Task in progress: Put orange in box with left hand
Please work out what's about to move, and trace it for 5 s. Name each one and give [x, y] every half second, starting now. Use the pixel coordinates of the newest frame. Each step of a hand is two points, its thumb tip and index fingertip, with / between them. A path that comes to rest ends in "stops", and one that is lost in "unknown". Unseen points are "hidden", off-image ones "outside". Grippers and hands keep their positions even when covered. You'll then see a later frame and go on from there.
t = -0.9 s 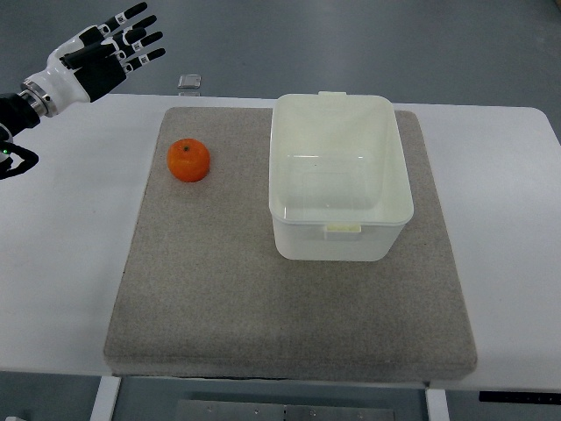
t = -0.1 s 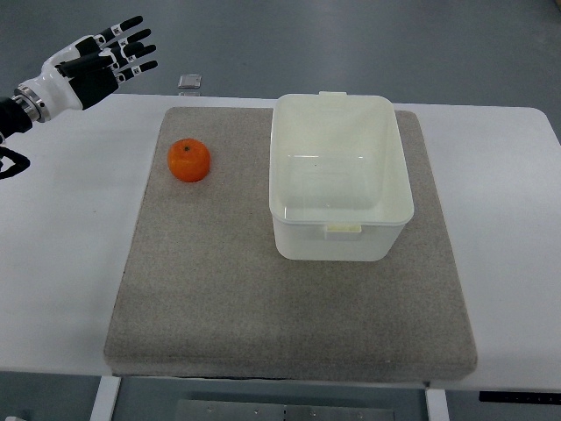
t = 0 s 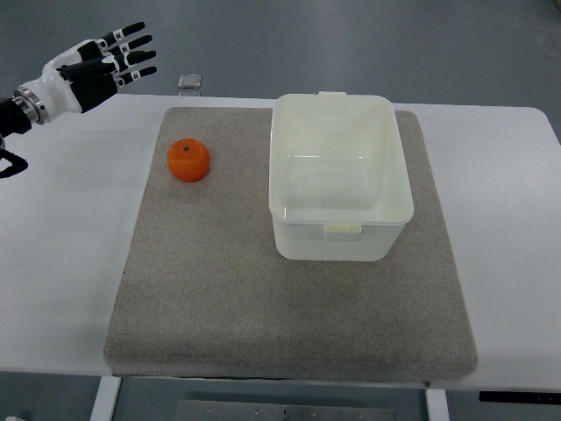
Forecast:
orange fruit: [188, 160] [188, 160] [188, 160] [188, 160] [188, 160] [188, 158] [181, 132] [218, 120] [287, 126] [342, 145] [353, 153]
left robot hand: [145, 55]/[144, 25] [157, 108]/[161, 58] [164, 149]/[188, 85] [173, 166]/[201, 107] [182, 183]/[213, 129] [187, 185]/[215, 144] [181, 159]/[206, 125] [214, 149]/[247, 116] [275, 159]/[318, 126] [327, 177]/[372, 149] [334, 172]/[381, 133]

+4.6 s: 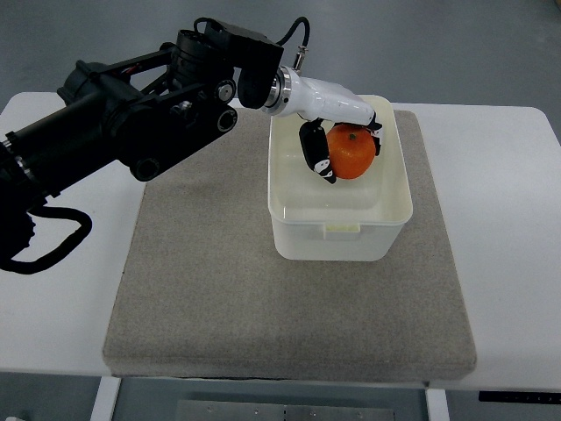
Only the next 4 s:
orange fruit: [350, 151] [353, 153] [357, 156] stops
left robot hand: [334, 182]/[378, 154] [334, 171]/[381, 128] [333, 160]/[385, 102] [324, 125]/[365, 64] [273, 34]/[264, 0] [201, 44]/[189, 8] [152, 67]/[148, 41] [157, 67]/[155, 44] [158, 68]/[156, 47]

